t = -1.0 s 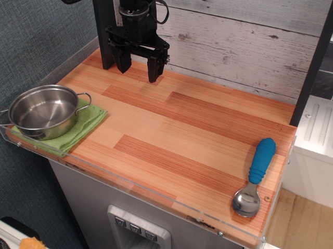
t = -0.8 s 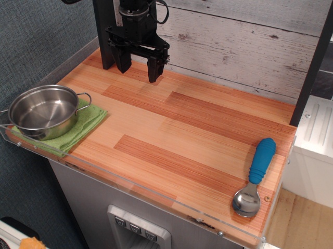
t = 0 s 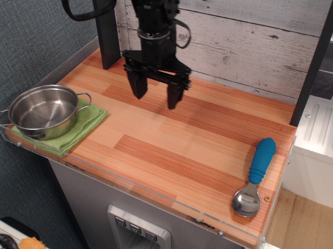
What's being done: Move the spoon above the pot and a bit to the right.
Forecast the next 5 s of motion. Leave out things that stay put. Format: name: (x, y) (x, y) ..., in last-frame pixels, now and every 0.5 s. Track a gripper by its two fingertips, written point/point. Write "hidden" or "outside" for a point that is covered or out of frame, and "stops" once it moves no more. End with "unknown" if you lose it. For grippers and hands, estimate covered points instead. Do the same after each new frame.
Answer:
blue-handled spoon: (255, 178) (255, 178) (255, 178) (255, 178) (255, 178) (252, 177) (248, 174) (227, 166) (194, 125) (176, 111) (162, 100)
black robot gripper: (139, 99)/(172, 109) (176, 115)/(213, 128) (215, 136)/(254, 152) (225, 146)/(264, 162) (235, 156)/(274, 172) (238, 160)/(269, 173) (246, 162)/(265, 170) (224, 155)/(243, 161) (184, 119)/(204, 118) (164, 107)/(182, 105) (148, 99)/(163, 94)

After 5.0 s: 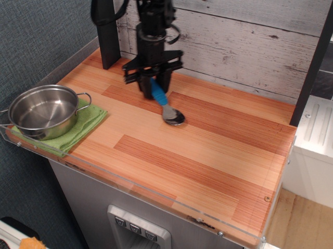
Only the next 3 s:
blue-handled spoon: (162, 100) (154, 97) stops
black robot gripper: (148, 99)/(163, 94) (136, 97)/(154, 90) (127, 97)/(153, 89) (135, 93)/(165, 86) (140, 83)/(175, 78) (127, 79)/(163, 82) (106, 73)/(141, 80)

